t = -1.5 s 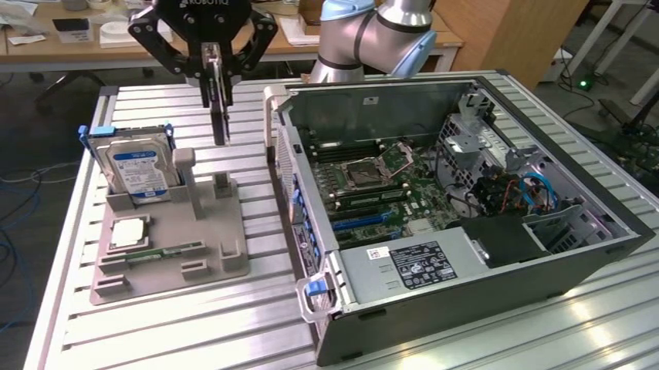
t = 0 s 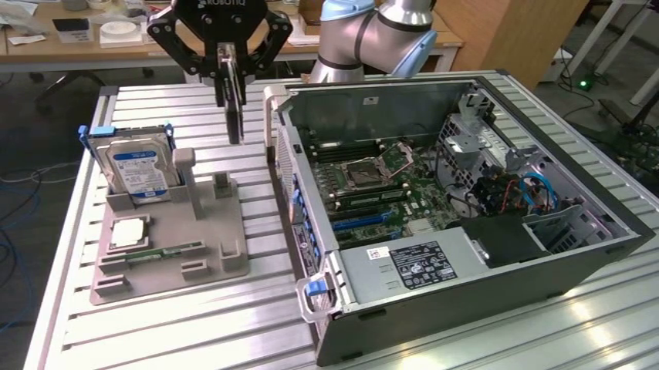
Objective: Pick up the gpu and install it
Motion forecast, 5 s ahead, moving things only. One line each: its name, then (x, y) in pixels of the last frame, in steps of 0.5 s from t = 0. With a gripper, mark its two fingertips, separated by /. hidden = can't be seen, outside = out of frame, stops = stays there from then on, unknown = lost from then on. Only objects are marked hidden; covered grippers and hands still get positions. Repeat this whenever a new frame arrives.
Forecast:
graphics card: (232, 99) (236, 98) (240, 98) (245, 98) (249, 98) (253, 97) (259, 97) (264, 96) (267, 96) (271, 96) (275, 95)
gripper: (239, 103)/(223, 104) (243, 103)/(227, 104) (247, 103)/(231, 104) (251, 102)/(234, 104) (255, 102)/(239, 103) (259, 102)/(243, 103) (265, 101)/(249, 102) (269, 101)/(253, 102) (272, 101)/(256, 102) (275, 101)/(259, 102) (279, 101)/(263, 102)

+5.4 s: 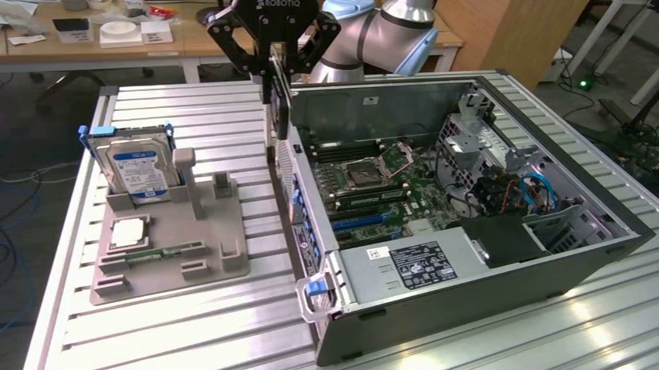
graphics card: (278, 95) (283, 95) (288, 94) (292, 94) (298, 93) (303, 93) (308, 93) (314, 92) (320, 92) (325, 91) (333, 91)
gripper: (282, 100)/(267, 101) (287, 100)/(271, 101) (291, 100)/(276, 101) (295, 100)/(280, 101) (299, 99)/(284, 100) (304, 99)/(289, 100) (309, 99)/(294, 100) (315, 98)/(300, 99) (321, 98)/(307, 99) (328, 97)/(314, 98) (335, 97)/(321, 98)

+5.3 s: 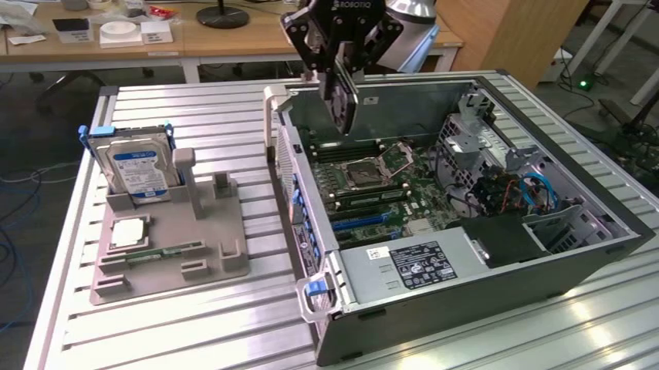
graphics card: (338, 90) (345, 90) (353, 90) (361, 89) (369, 88) (377, 88) (385, 88) (393, 87) (403, 86) (410, 87) (415, 87)
gripper: (339, 97)/(325, 98) (346, 96)/(332, 97) (354, 96)/(341, 97) (362, 95)/(348, 96) (369, 95)/(356, 96) (377, 95)/(364, 95) (385, 94)/(372, 95) (394, 94)/(381, 94) (402, 93)/(389, 94) (410, 93)/(398, 93) (417, 92)/(405, 93)

